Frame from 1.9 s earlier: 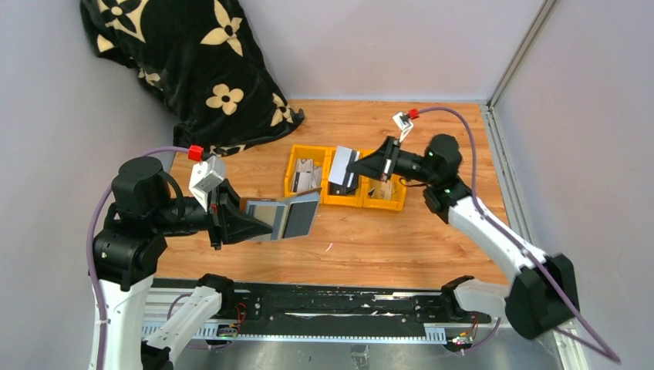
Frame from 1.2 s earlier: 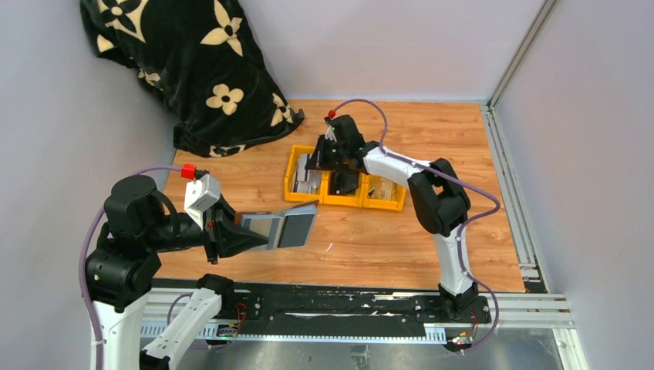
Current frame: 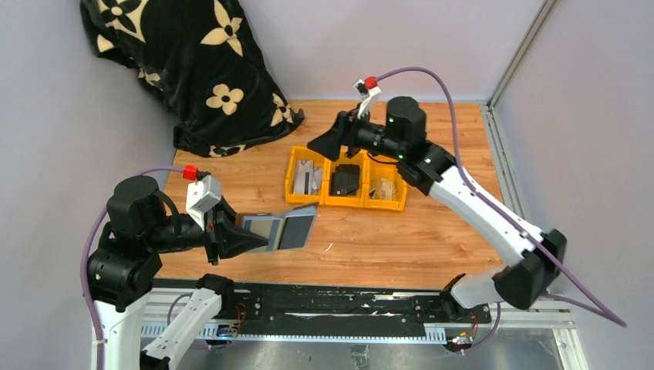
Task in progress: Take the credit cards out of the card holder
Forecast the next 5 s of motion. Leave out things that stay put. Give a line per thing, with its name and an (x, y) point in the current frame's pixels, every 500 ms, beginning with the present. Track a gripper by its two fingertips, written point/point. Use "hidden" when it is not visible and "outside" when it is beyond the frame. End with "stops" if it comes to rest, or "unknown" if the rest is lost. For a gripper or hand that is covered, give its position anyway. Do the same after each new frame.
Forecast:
brown card holder with clear sleeves: (277, 228) (280, 231) (278, 232) (288, 226) (292, 227) (290, 230) (288, 232) (287, 231) (289, 230) (287, 215) (287, 204)
black card: (295, 232) (298, 233) (294, 234) (306, 233) (309, 240) (305, 246) (303, 248) (301, 245) (299, 242) (289, 232) (280, 224)
robot's left gripper: (268, 235)/(269, 239) (272, 236)/(272, 240) (273, 239)/(273, 242) (272, 233)/(274, 252) (270, 235)/(272, 255) (270, 242)/(270, 244) (271, 241)/(271, 251) (275, 241)/(275, 242) (273, 238)/(274, 241) (270, 218)/(278, 253) (275, 211)/(279, 236)
robot's right gripper: (308, 144)/(323, 136) (311, 206)/(304, 180) (280, 248)/(270, 221) (271, 233)/(271, 231) (291, 220)/(291, 218) (285, 224)/(285, 223) (281, 225)/(281, 223) (276, 240)/(274, 224) (278, 233)/(278, 232) (286, 213)/(286, 212) (284, 200)/(284, 198)

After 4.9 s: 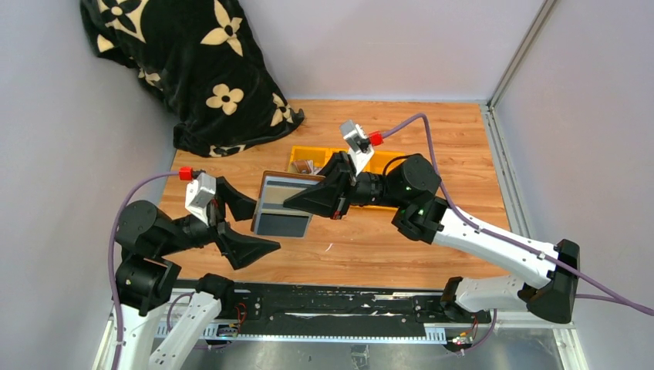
brown card holder with clear sleeves: (286, 204) (288, 201) (279, 208) (275, 212) (278, 206) (280, 202) (284, 205) (289, 209) (293, 212) (291, 213) (288, 215)
black card: (281, 225) (279, 221) (271, 221) (266, 223) (264, 214) (264, 208) (268, 208) (273, 209) stops
robot's left gripper: (274, 208)/(280, 241) (276, 220)/(277, 224) (270, 221)/(271, 225) (266, 218)/(272, 242) (266, 207)/(274, 238) (268, 204)/(271, 220) (274, 202)/(275, 207) (276, 206)/(277, 210) (277, 214)/(279, 217) (278, 215)/(280, 218) (278, 220)/(279, 223)
robot's right gripper: (283, 200)/(283, 199) (284, 200)/(283, 196) (287, 205)/(288, 201) (289, 213)/(289, 211) (290, 209)/(290, 207) (293, 202)/(293, 200) (302, 207)/(301, 196) (315, 190)/(319, 171) (320, 197)/(320, 180) (294, 219)/(296, 209) (287, 215)/(287, 211)

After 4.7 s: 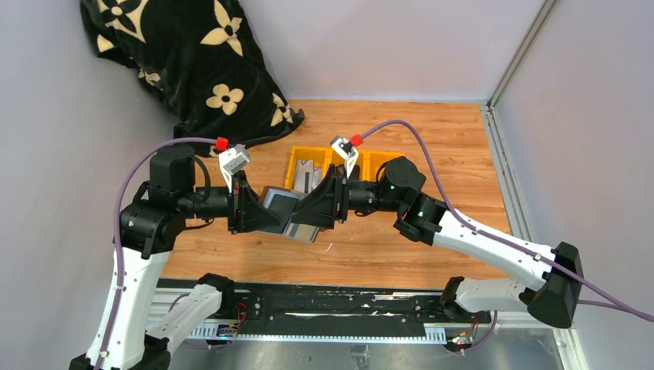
black card: (278, 211) (273, 215) (270, 219) (269, 223) (267, 222) (269, 223) (270, 220) (266, 217) (265, 222) (273, 222) (278, 223)
robot's left gripper: (280, 218)/(281, 221) (277, 221)/(278, 225) (277, 225)/(278, 231) (280, 231)/(279, 236) (280, 228)/(280, 232) (280, 231)/(280, 235) (280, 225)/(281, 228) (278, 221)/(280, 227) (280, 227)/(280, 237) stops
robot's right gripper: (291, 217)/(292, 208) (285, 213)/(285, 212) (283, 213)/(283, 213) (284, 219)/(284, 218) (279, 217)/(279, 216) (285, 219)/(285, 219) (287, 221)/(287, 219) (278, 216)/(279, 213) (279, 219)/(279, 219) (292, 217)/(292, 217) (288, 230)/(287, 222)

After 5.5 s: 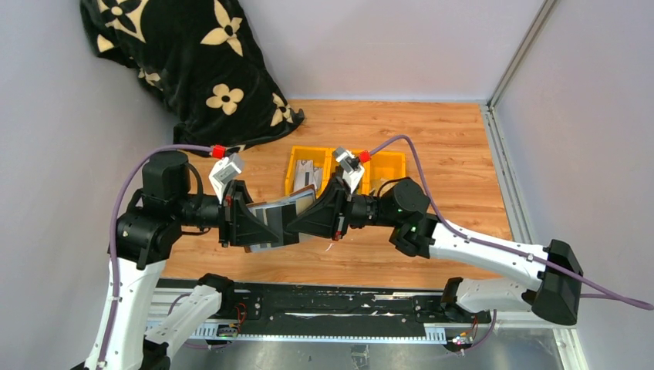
brown card holder with clear sleeves: (281, 220) (275, 219) (280, 220) (278, 220) (276, 221) (275, 225) (274, 228) (274, 231) (270, 233) (267, 235) (270, 241)
black card: (282, 225) (317, 209) (370, 175) (356, 172) (349, 177) stops
robot's left gripper: (280, 233)/(280, 237) (280, 230)/(279, 234) (277, 232)/(277, 237) (276, 231)/(277, 235) (273, 231)/(274, 235) (271, 235)/(272, 239) (269, 237)/(270, 242) (268, 242)/(269, 247) (268, 244)/(268, 250) (265, 245)/(265, 250) (264, 249)/(265, 254)
robot's right gripper: (287, 223)/(287, 223) (321, 208)/(321, 208) (372, 176)/(372, 176) (359, 172)/(359, 172) (348, 174)/(348, 174) (352, 172)/(353, 172) (349, 161)/(361, 162) (333, 152)/(345, 147) (292, 247)/(281, 220) (280, 253)/(277, 218) (279, 244)/(276, 203)

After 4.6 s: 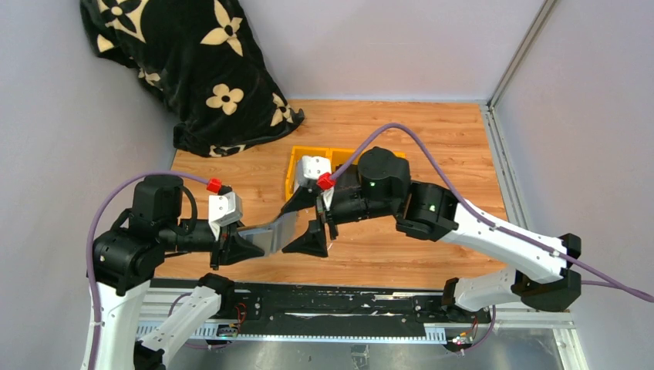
brown card holder with clear sleeves: (267, 235) (270, 240) (270, 234) (280, 227) (266, 214) (256, 211) (255, 207) (254, 206) (255, 203) (258, 206) (262, 214)
robot's left gripper: (265, 246)/(265, 251) (264, 249)/(265, 254) (260, 233)/(263, 252) (259, 234)/(262, 254) (260, 213)/(268, 253) (251, 199)/(266, 237) (250, 192)/(268, 225) (249, 195)/(267, 227) (239, 190)/(260, 220) (232, 189)/(253, 215) (236, 194)/(247, 209)
robot's right gripper: (282, 248)/(280, 211) (276, 245)/(273, 207) (270, 229)/(270, 227) (281, 215)/(282, 214) (269, 204)/(270, 203) (260, 199)/(260, 199) (260, 196)/(261, 195) (261, 194)/(262, 193) (263, 192)/(264, 191) (272, 194)/(272, 194) (269, 204)/(270, 204)

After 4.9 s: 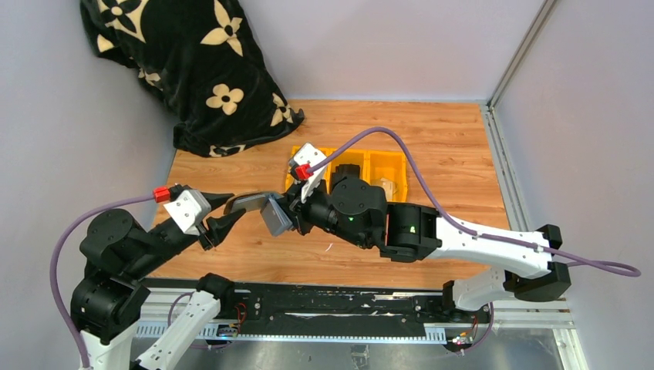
brown card holder with clear sleeves: (261, 211) (266, 222) (272, 221) (273, 220) (283, 233) (282, 245) (281, 250) (281, 244) (269, 215) stops
robot's left gripper: (233, 192)/(246, 207) (248, 213)/(249, 215) (250, 215)/(251, 217) (252, 213)/(253, 214) (266, 227)/(266, 228) (270, 230)/(273, 248) (275, 250)/(274, 255) (276, 242)/(276, 244) (266, 210)/(268, 212) stops
robot's right gripper: (271, 200)/(272, 199) (271, 212)/(272, 212) (295, 203)/(306, 180) (278, 209)/(287, 188) (283, 235)/(284, 223) (287, 247)/(286, 245) (291, 255)/(290, 252) (297, 243)/(292, 226) (299, 218)/(298, 200) (278, 223)/(278, 211) (274, 226)/(272, 216)

